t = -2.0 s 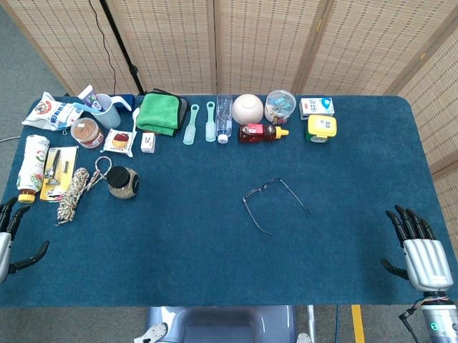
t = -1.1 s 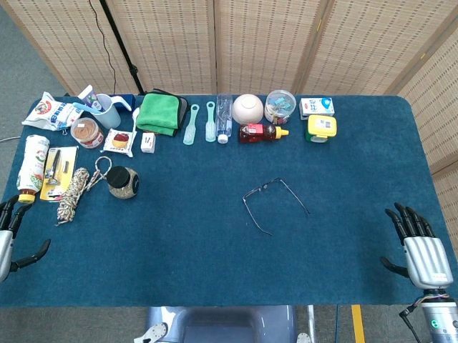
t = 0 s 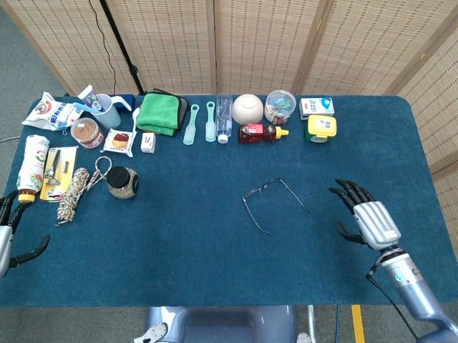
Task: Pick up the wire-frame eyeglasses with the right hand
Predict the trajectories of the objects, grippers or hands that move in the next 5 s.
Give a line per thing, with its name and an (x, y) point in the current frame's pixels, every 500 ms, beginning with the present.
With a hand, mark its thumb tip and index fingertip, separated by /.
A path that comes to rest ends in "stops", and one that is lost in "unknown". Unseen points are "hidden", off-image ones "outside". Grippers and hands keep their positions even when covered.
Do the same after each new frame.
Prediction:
wire-frame eyeglasses: (270, 198) (270, 198) (270, 198) (270, 198) (272, 199) (279, 202) (285, 205) (286, 206) (286, 206) (288, 211) (290, 214)
left robot hand: (49, 235)/(33, 202) (49, 231)/(33, 198) (48, 231)/(31, 198) (43, 231)/(26, 199) (40, 232)/(23, 201) (44, 232)/(27, 200) (51, 231)/(35, 199) (53, 231)/(37, 199) (48, 233)/(31, 202) (51, 233)/(35, 200) (54, 232)/(38, 199)
right robot hand: (338, 222)/(329, 189) (316, 204)/(302, 182) (289, 196)/(273, 179) (277, 193)/(262, 180) (276, 192)/(265, 183) (290, 194)/(280, 187) (311, 200)/(302, 193) (317, 201)/(307, 191) (309, 202)/(299, 194) (315, 211)/(305, 202) (325, 215)/(313, 200)

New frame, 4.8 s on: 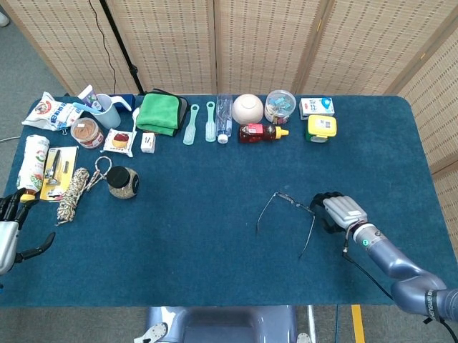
wire-frame eyeglasses: (290, 214) (290, 214) (290, 214) (290, 214) (290, 214) (290, 214) (290, 214) (288, 215) (284, 217) (281, 217) (279, 216)
left robot hand: (54, 232)/(39, 199) (53, 232)/(37, 199) (53, 230)/(37, 197) (49, 232)/(33, 199) (44, 233)/(28, 201) (42, 233)/(25, 202) (41, 234)/(24, 202) (38, 234)/(21, 203) stops
right robot hand: (322, 219)/(311, 209) (328, 210)/(317, 187) (329, 225)/(318, 197) (318, 227)/(308, 200) (312, 227)/(299, 202) (310, 227)/(297, 202) (310, 227)/(298, 203) (308, 227)/(297, 204) (306, 226)/(296, 204) (304, 222)/(298, 203) (302, 216)/(299, 202)

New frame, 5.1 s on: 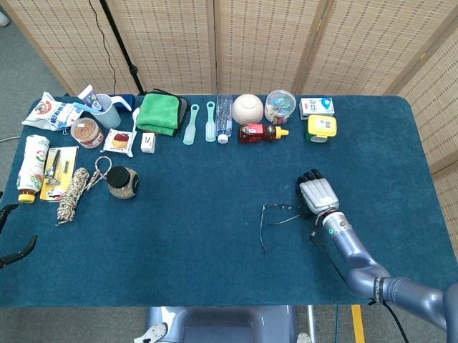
wire-frame eyeglasses: (279, 216) (278, 214) (279, 214) (282, 211) (284, 208) (284, 207) (284, 207) (284, 207) (285, 207) (289, 203) (295, 201)
right robot hand: (301, 215)/(299, 202) (299, 212)/(295, 200) (299, 210)/(293, 192) (300, 200)/(294, 181) (298, 191)/(290, 170) (294, 204)/(281, 177) (285, 220)/(269, 186) (275, 225)/(258, 187) (274, 226)/(257, 186) (280, 222)/(265, 186) (291, 220)/(279, 189)

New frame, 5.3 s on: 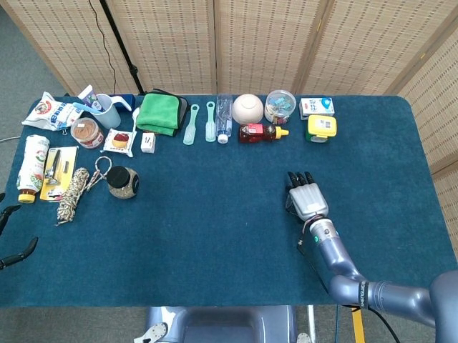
wire-frame eyeglasses: (298, 199) (301, 198) (303, 196) (303, 195) (302, 193) (302, 194) (306, 194) (315, 194) (323, 192) stops
right robot hand: (297, 219)/(288, 191) (299, 217)/(289, 191) (300, 215)/(291, 190) (298, 213)/(290, 188) (295, 214)/(284, 188) (298, 220)/(287, 195) (307, 224)/(298, 201) (319, 224)/(311, 201) (329, 223)/(322, 201) (333, 222)/(324, 193) (347, 224)/(344, 184)

